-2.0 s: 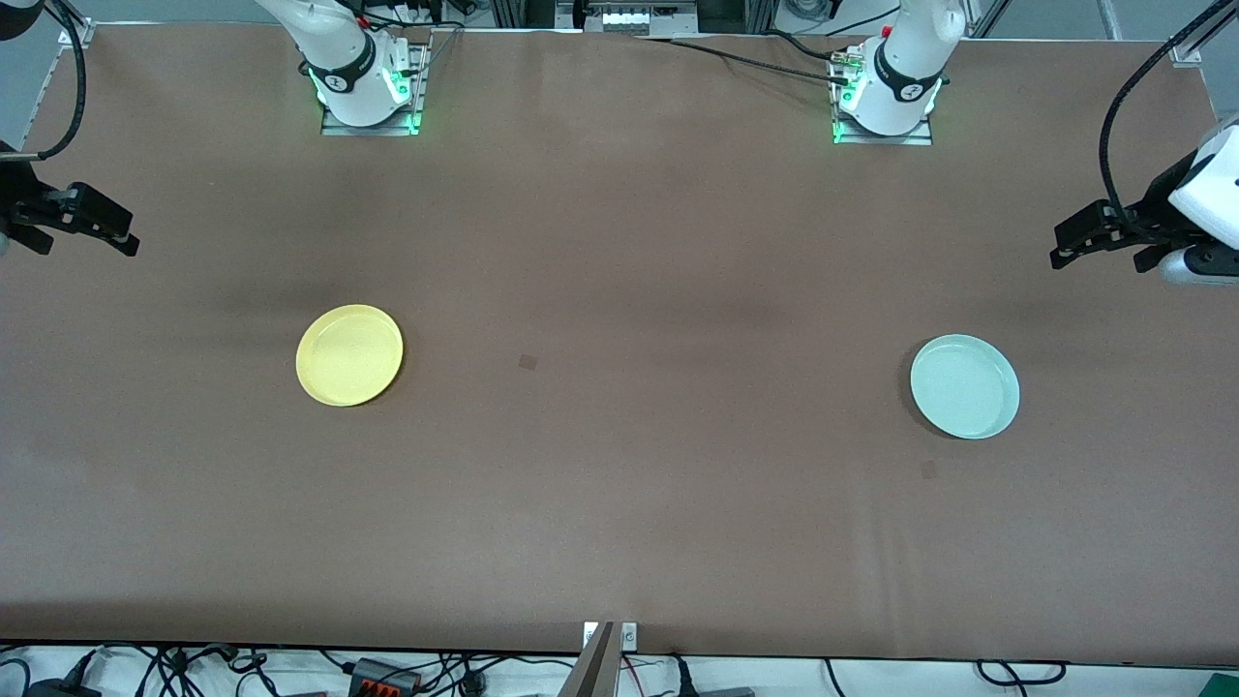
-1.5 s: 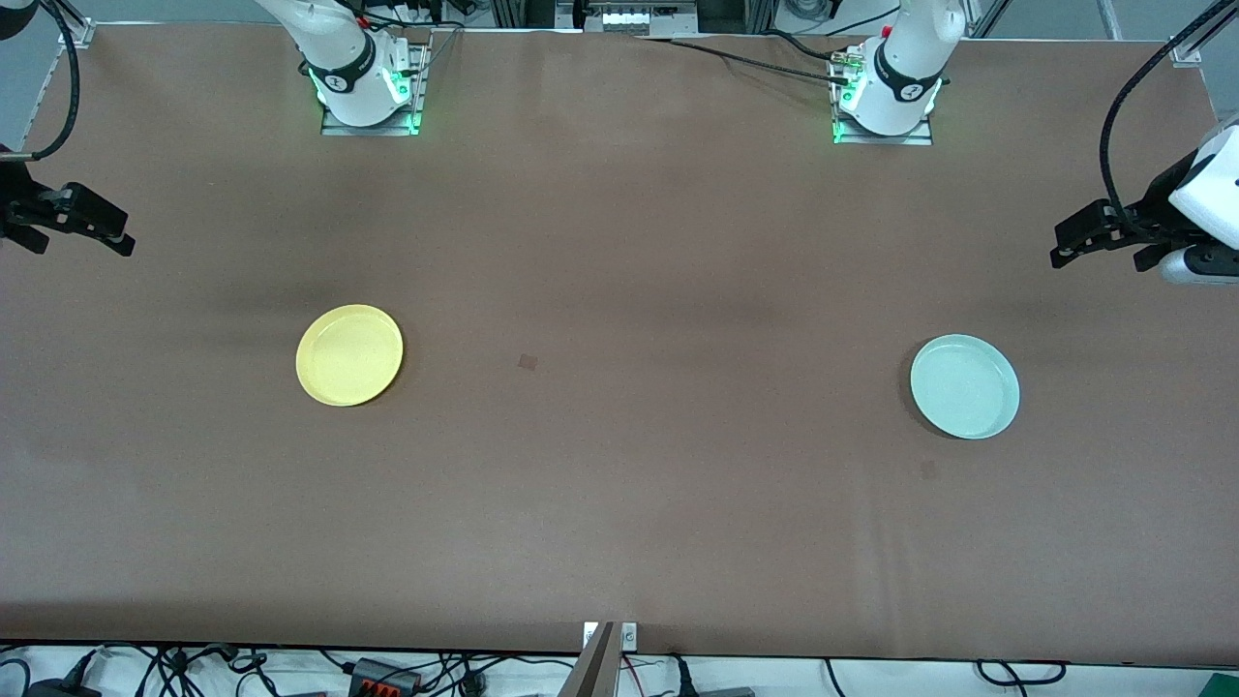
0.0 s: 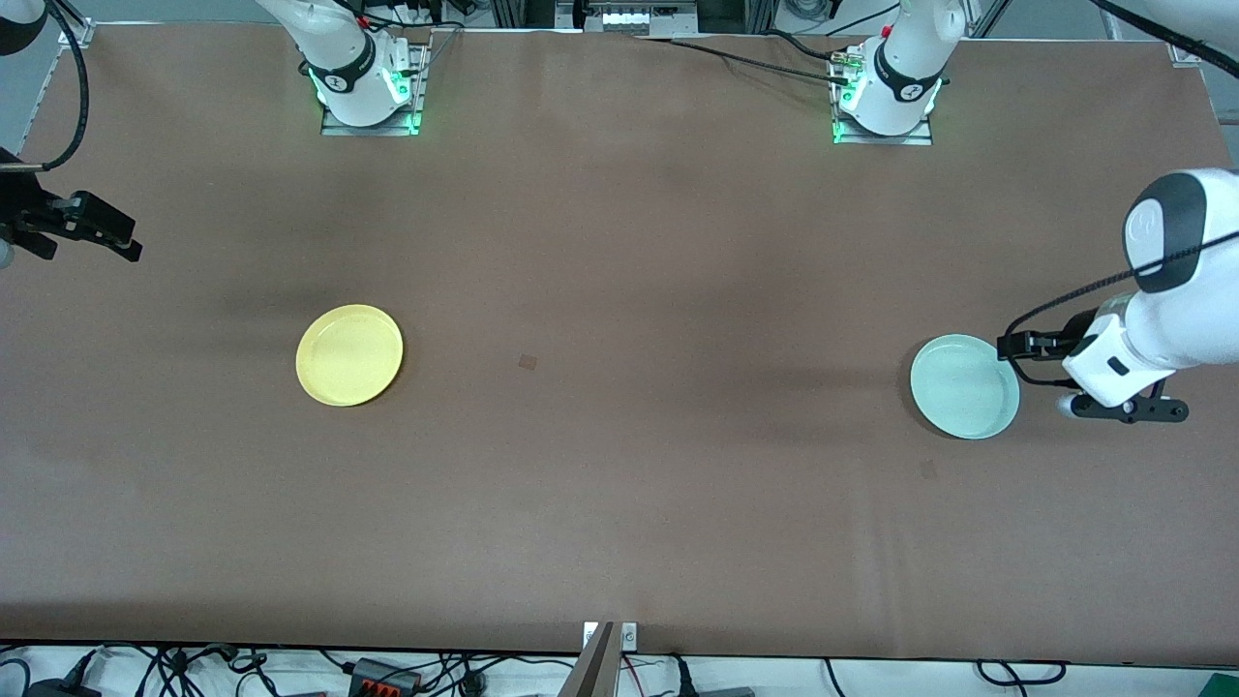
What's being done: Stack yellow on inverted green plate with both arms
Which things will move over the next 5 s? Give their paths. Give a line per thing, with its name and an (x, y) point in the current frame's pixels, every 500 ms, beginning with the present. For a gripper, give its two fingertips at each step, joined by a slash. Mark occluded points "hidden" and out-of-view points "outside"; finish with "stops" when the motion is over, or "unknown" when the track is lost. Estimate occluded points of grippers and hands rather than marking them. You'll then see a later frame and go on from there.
pale green plate: (964, 385) (964, 385) (964, 385) (964, 385) (964, 383) (953, 377) (886, 364) (819, 350) (770, 342) (764, 346) (752, 348)
robot's left gripper: (1001, 354)/(1065, 357) (1030, 389)/(1085, 400) (1009, 389)/(1041, 399) (1001, 392)/(1020, 398) (1014, 399)/(1016, 399) (1020, 392)/(1021, 393) (957, 374)/(959, 374) (861, 343)/(863, 344) (804, 326)/(805, 326) (793, 324)/(795, 324) (786, 320)/(787, 319)
robot's right gripper: (56, 253)/(134, 255) (60, 252)/(138, 254) (62, 252)/(139, 254) (81, 258)/(158, 258) (102, 270)/(175, 270) (116, 277)/(187, 277) (158, 286)/(222, 286) (181, 299)/(242, 298) (201, 304)/(258, 305) (244, 338)/(296, 338) (264, 349)/(311, 349)

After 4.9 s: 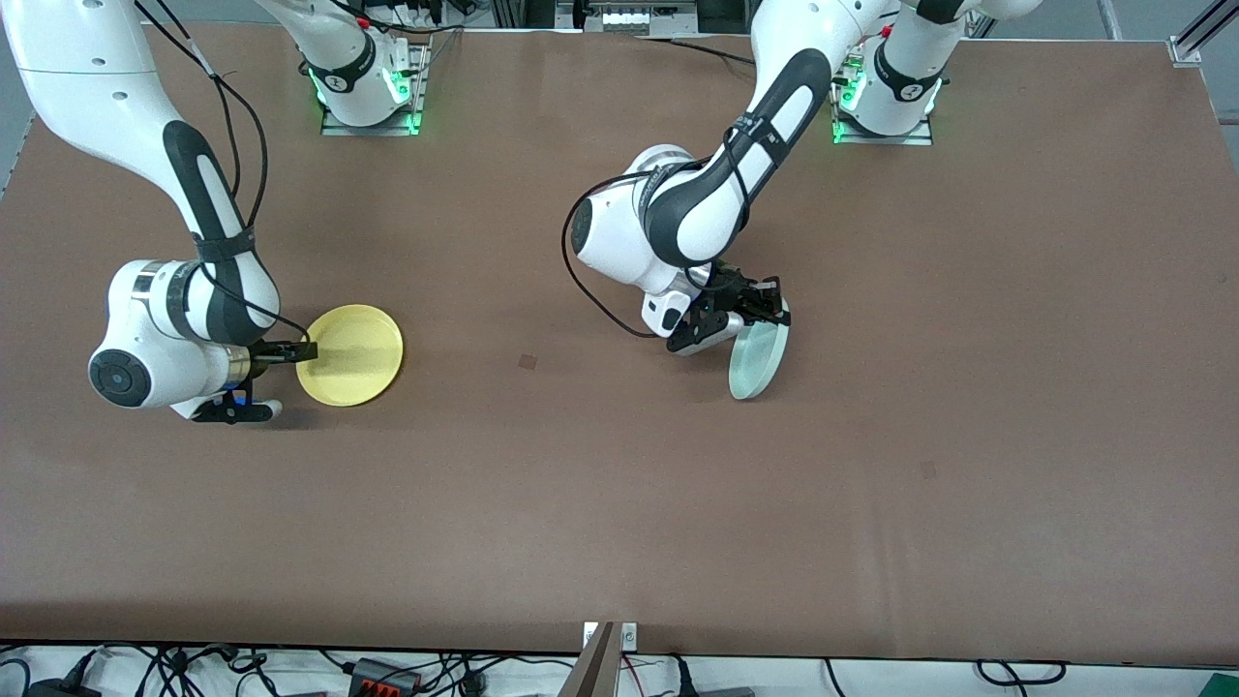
yellow plate: (350, 354) (352, 354) (353, 354) (353, 355) (347, 362) (378, 354) (515, 335) (614, 324) (633, 333) (652, 343) (662, 350)
pale green plate: (759, 348) (722, 348) (685, 348) (655, 350) stops
robot's left gripper: (787, 320)/(788, 320) (746, 329)/(768, 322) (621, 331)/(673, 330) (598, 329)/(650, 333) (614, 354)/(669, 355) (731, 357)/(794, 355) (872, 347)/(941, 342) (975, 301)/(1050, 299) (1018, 264)/(1093, 267) (1037, 242)/(1115, 258) (1039, 239)/(1118, 254)
robot's right gripper: (260, 347)/(309, 346) (286, 349)/(310, 349) (300, 350)/(302, 349) (297, 351)/(298, 351) (289, 355)/(290, 355) (313, 349)/(315, 349) (458, 325)/(460, 325) (559, 312)/(560, 312) (598, 319)/(599, 319) (606, 330)/(608, 330) (612, 335)/(614, 335)

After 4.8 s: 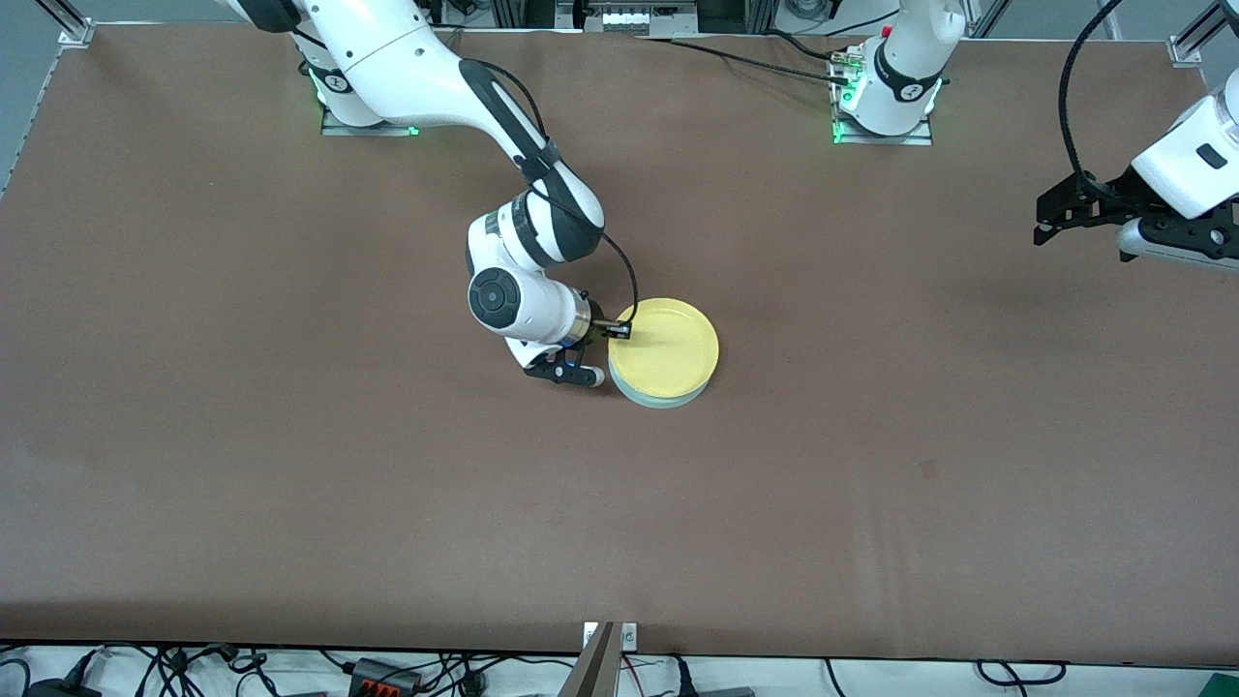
robot's right gripper: (613, 332)/(614, 333) (612, 335)/(613, 336) (604, 337)/(630, 341) (576, 343)/(626, 348) (447, 332)/(502, 342) (284, 340)/(346, 343) (173, 341)/(239, 349) (66, 320)/(143, 327) outside/(82, 298) (24, 275)/(104, 279) (41, 256)/(119, 259)

